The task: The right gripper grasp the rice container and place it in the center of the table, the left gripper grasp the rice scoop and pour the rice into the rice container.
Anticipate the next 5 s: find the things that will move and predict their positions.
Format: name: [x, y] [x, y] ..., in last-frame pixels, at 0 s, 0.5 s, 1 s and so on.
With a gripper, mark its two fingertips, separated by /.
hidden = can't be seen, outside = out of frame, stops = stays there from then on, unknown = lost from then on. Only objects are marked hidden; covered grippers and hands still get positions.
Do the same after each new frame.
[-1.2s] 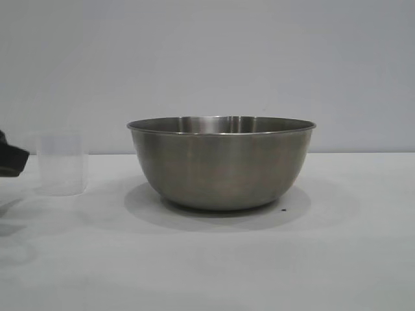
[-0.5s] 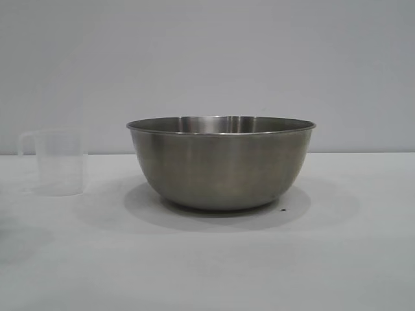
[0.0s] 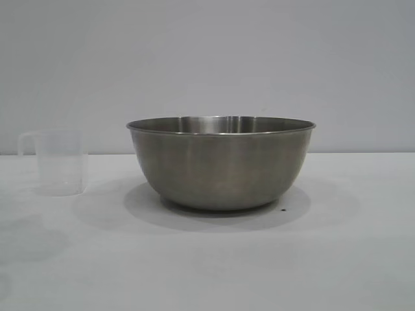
black robot gripper: outside outside [13, 157]/[6, 166] [8, 78]/[2, 84] outside outside outside outside outside outside outside

